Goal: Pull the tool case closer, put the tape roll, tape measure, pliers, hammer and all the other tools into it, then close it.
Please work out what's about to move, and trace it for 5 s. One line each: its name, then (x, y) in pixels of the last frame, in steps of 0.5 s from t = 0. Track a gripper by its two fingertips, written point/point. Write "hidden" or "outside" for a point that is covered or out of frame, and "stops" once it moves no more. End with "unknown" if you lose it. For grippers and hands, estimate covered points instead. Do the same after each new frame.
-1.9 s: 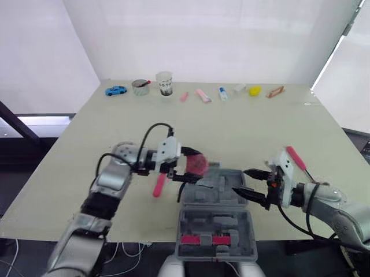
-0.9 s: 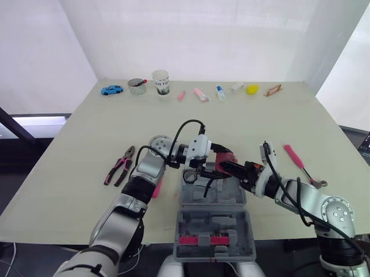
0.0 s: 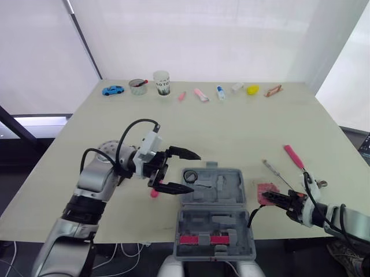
pink tape measure: (268, 194) (263, 204) (261, 208) (261, 208) (261, 208) (261, 207) (261, 204) (251, 195) (240, 186) (234, 180) (232, 179)
left gripper: (201, 159)/(194, 190) (195, 160)/(189, 194) (192, 162)/(185, 198) (188, 163)/(181, 198) (185, 164)/(178, 199) (185, 165)/(178, 200) (184, 163)/(177, 198) (177, 161)/(174, 195) (170, 159)/(171, 191) stops
right gripper: (265, 192)/(261, 194) (260, 199)/(257, 202) (278, 206)/(267, 210) (277, 200)/(269, 217) (263, 194)/(261, 219) (258, 195)/(256, 218) (258, 194)/(255, 214) (248, 186)/(246, 204) (238, 178)/(237, 193) (232, 170)/(230, 184) (231, 162)/(227, 179)

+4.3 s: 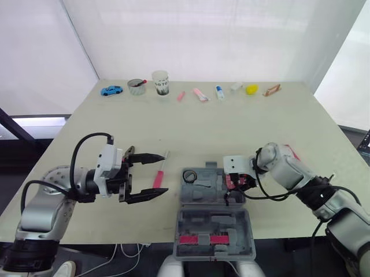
left gripper: (165, 158)/(169, 189) (168, 159)/(171, 190) (171, 160)/(174, 191) (172, 159)/(174, 190) (169, 159)/(172, 189) (165, 159)/(169, 188) (140, 159)/(154, 178) (115, 177)/(135, 188) (92, 200)/(116, 205) (102, 173)/(125, 175) (117, 167)/(133, 171)
right gripper: (232, 174)/(231, 186) (232, 165)/(228, 181) (231, 156)/(225, 175) (229, 160)/(224, 174) (228, 168)/(224, 178) (228, 173)/(224, 182) (249, 163)/(241, 170) (297, 186)/(280, 191) (350, 219)/(322, 220) (287, 173)/(273, 192) (258, 155)/(249, 181)

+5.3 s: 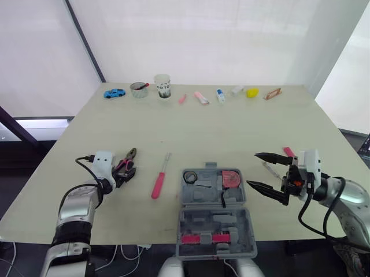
black and pink pliers: (123, 167) (123, 167) (124, 166) (148, 148) (196, 154) (212, 162) (213, 164) (214, 165) (215, 167) (217, 173) (210, 188)
left gripper: (121, 162)/(136, 168) (123, 160)/(138, 167) (127, 161)/(136, 166) (149, 145)/(157, 155) (197, 150)/(195, 165) (213, 155)/(210, 173) (214, 156)/(211, 174) (214, 155)/(210, 175) (213, 154)/(209, 175) (202, 152)/(198, 175) (164, 165)/(157, 193)
right gripper: (254, 155)/(246, 181) (253, 158)/(246, 185) (250, 158)/(243, 186) (245, 154)/(239, 182) (235, 153)/(230, 180) (227, 156)/(222, 181) (222, 160)/(219, 175) (223, 163)/(220, 174) (224, 164)/(221, 175) (228, 168)/(224, 180) (223, 184)/(221, 193)

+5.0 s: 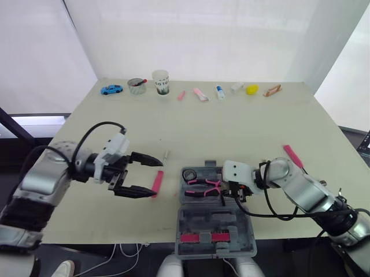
black and pink pliers: (210, 188) (206, 191) (205, 193) stops
left gripper: (164, 165)/(157, 193) (155, 163)/(149, 193) (157, 163)/(152, 192) (159, 162)/(154, 191) (160, 162)/(156, 191) (160, 162)/(157, 190) (161, 159)/(159, 187) (155, 152)/(161, 175) (130, 171)/(144, 185) (116, 187)/(134, 198) (119, 190)/(135, 203)
right gripper: (223, 184)/(221, 193) (220, 186)/(219, 196) (219, 187)/(218, 197) (212, 172)/(209, 190) (202, 180)/(202, 182) (199, 185)/(199, 187) (200, 187)/(200, 189) (222, 165)/(221, 168) (293, 184)/(277, 188) (337, 210)/(311, 216) (343, 221)/(317, 227)

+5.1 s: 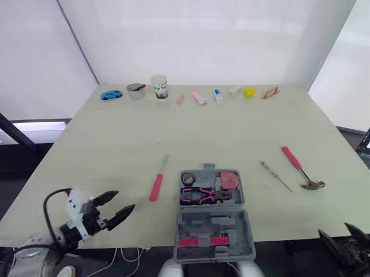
pink tape measure: (231, 179) (231, 179) (231, 179) (231, 179) (231, 179) (230, 176) (230, 171) (230, 166) (231, 163) stops
black and pink pliers: (206, 195) (206, 195) (206, 195) (206, 195) (206, 195) (206, 191) (206, 185) (207, 178) (208, 175) stops
grey tool case: (214, 214) (214, 214) (214, 214) (214, 214) (214, 214) (214, 209) (213, 202) (212, 195) (214, 191) stops
left gripper: (119, 191)/(136, 204) (151, 186)/(161, 209) (166, 206)/(166, 208) (174, 209)/(174, 211) (181, 208)/(181, 210) (184, 202)/(184, 204) (185, 194)/(185, 196) (186, 187)/(185, 189) (188, 183)/(187, 185) stops
right gripper: (345, 223)/(319, 229) (296, 196)/(279, 214) (265, 204)/(265, 207) (252, 206)/(252, 208) (243, 206)/(243, 208) (239, 202)/(239, 203) (238, 195)/(238, 197) (237, 189)/(237, 191) (239, 185)/(239, 187) stops

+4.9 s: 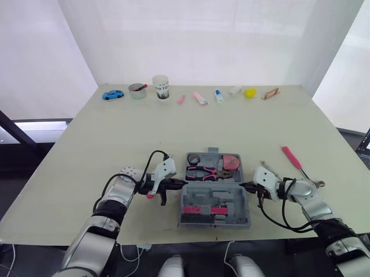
left gripper: (188, 182)/(188, 184) (187, 183)/(187, 185) (187, 184)/(186, 185) (185, 182)/(185, 183) (183, 177)/(183, 178) (137, 177)/(149, 185) (107, 189)/(127, 196) (107, 188)/(127, 196) (142, 165)/(155, 184) (168, 162)/(173, 189) (175, 160)/(177, 189)
right gripper: (239, 184)/(239, 186) (238, 184)/(238, 186) (237, 185)/(237, 186) (242, 182)/(242, 184) (256, 177)/(256, 178) (301, 180)/(285, 187) (341, 202)/(315, 207) (351, 215)/(324, 218) (315, 185)/(294, 193) (285, 168)/(269, 177) (276, 170)/(268, 175)

